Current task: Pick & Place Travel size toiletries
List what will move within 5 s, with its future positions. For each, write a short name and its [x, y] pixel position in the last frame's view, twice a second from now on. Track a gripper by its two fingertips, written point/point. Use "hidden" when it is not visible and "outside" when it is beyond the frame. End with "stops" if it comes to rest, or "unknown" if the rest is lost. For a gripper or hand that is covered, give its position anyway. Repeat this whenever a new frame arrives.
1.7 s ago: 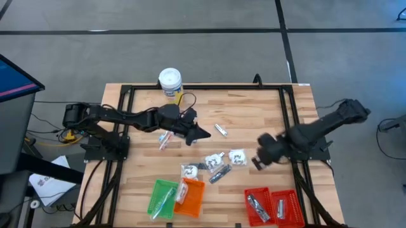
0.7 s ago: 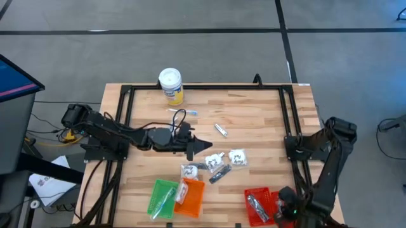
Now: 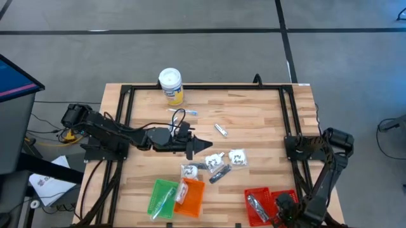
robot's right gripper: [286, 217]/[290, 215] [285, 216]/[292, 210] [263, 199]/[267, 193] [253, 188]/[254, 185] [241, 172]/[243, 170] [225, 163]/[226, 160] [225, 167]/[227, 166] [243, 171]/[244, 168] [245, 170]/[245, 167] [243, 171]/[244, 163] [243, 172]/[243, 162]

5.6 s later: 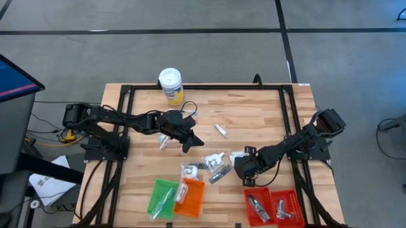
bagged white dental floss: [238, 159] [236, 156] [228, 122] [214, 114] [210, 113] [209, 112] [207, 112] [206, 114] [207, 125] [200, 164] [186, 191]
robot's left gripper: [204, 144]/[204, 144] [205, 143]/[205, 143] [209, 129]/[209, 129] [207, 116]/[209, 116] [205, 118]/[208, 117] [204, 115]/[206, 114] [205, 116]/[206, 116] [206, 117]/[206, 117] [204, 127]/[204, 127] [197, 164]/[197, 164] [188, 186]/[188, 186]
robot's right gripper: [243, 172]/[243, 167] [240, 164]/[240, 164] [234, 126]/[234, 126] [219, 118]/[219, 118] [204, 121]/[204, 121] [209, 121]/[209, 121] [207, 120]/[207, 120] [206, 127]/[209, 123] [211, 128]/[217, 117] [216, 139]/[220, 127] [224, 186]/[221, 170]

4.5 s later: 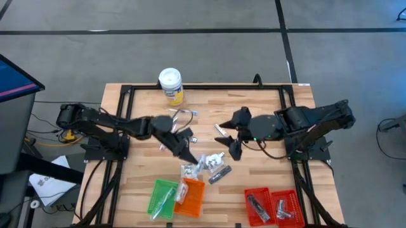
bagged white dental floss: [200, 164] [186, 191] [181, 191] [186, 198] [189, 197] [188, 194] [185, 192] [183, 190] stops
robot's left gripper: [197, 164]/[197, 164] [188, 186]/[188, 186] [181, 185]/[181, 185] [188, 197]/[188, 197] [192, 196]/[192, 196] [182, 193]/[182, 193] [183, 188]/[184, 188] [183, 188]/[184, 188] [184, 186]/[185, 186] [185, 184]/[186, 184] [183, 174]/[184, 175]
robot's right gripper: [216, 139]/[220, 127] [224, 186]/[221, 170] [245, 170]/[236, 160] [247, 172]/[237, 162] [247, 174]/[237, 163] stops

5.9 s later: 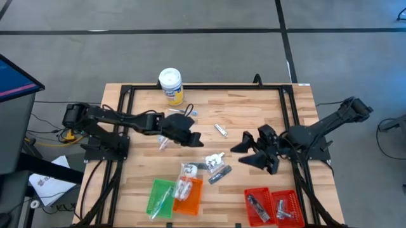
wrapped blue toothbrush: [168, 129] [168, 129] [168, 129] [168, 129] [168, 129] [168, 129] [167, 129] [171, 123] [178, 113] [186, 95] [196, 90]
robot's left gripper: [202, 145]/[203, 145] [199, 121]/[199, 122] [173, 121]/[174, 121] [164, 126]/[166, 128] [168, 126]/[172, 129] [167, 127]/[171, 130] [168, 130]/[170, 131] [171, 124]/[171, 124] [181, 111]/[182, 112] [188, 93]/[188, 93] [199, 90]/[199, 90]
robot's right gripper: [238, 160]/[230, 151] [222, 119]/[220, 115] [224, 95]/[223, 93] [226, 86]/[227, 85] [226, 84]/[227, 83] [226, 85]/[227, 83] [226, 85]/[227, 84] [226, 85]/[227, 84] [226, 85]/[227, 83] [226, 86]/[226, 85] [210, 98]/[212, 92]

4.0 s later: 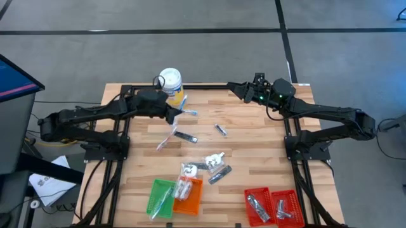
wrapped blue toothbrush: [178, 113] [186, 95] [196, 90] [198, 90] [198, 91] [198, 91] [201, 90] [201, 92] [202, 98] [205, 107] [210, 111]
robot's left gripper: [181, 111]/[182, 112] [188, 93]/[188, 93] [199, 90]/[199, 90] [201, 91]/[201, 91] [201, 92]/[201, 92] [201, 91]/[201, 91] [204, 92]/[204, 92] [203, 91]/[203, 91] [195, 91]/[193, 91] [189, 118]/[188, 113] [197, 125]/[197, 119]
robot's right gripper: [226, 85]/[227, 83] [226, 86]/[226, 85] [210, 98]/[212, 92] [194, 101]/[197, 94] [196, 98]/[197, 94] [196, 98]/[197, 96] [196, 99]/[197, 96] [197, 98]/[197, 98] [198, 99]/[198, 99] [209, 107]/[209, 106] [212, 108]/[212, 107]

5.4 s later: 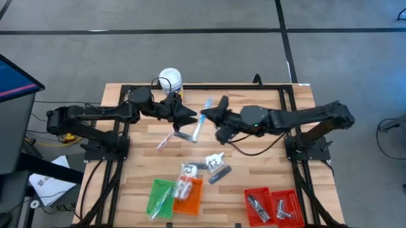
wrapped blue toothbrush: [202, 119] [197, 114] [197, 112] [195, 112] [193, 112] [193, 111] [191, 116] [186, 131] [176, 151] [158, 180] [151, 197]
robot's left gripper: [198, 120]/[197, 114] [197, 121]/[196, 116] [197, 116]/[196, 113] [197, 114]/[196, 112] [198, 116]/[198, 113] [197, 115]/[197, 115] [197, 116]/[197, 115] [195, 125]/[195, 125] [175, 159]/[175, 158] [148, 197]/[148, 197] [149, 203]/[149, 203]
robot's right gripper: [202, 114]/[202, 114] [197, 106]/[197, 105] [196, 106]/[196, 105] [197, 105]/[197, 104] [193, 106]/[193, 106] [193, 105]/[193, 103] [195, 108]/[197, 99] [215, 112]/[222, 97] [227, 120]/[231, 107] [220, 117]/[226, 105] [220, 115]/[226, 103]

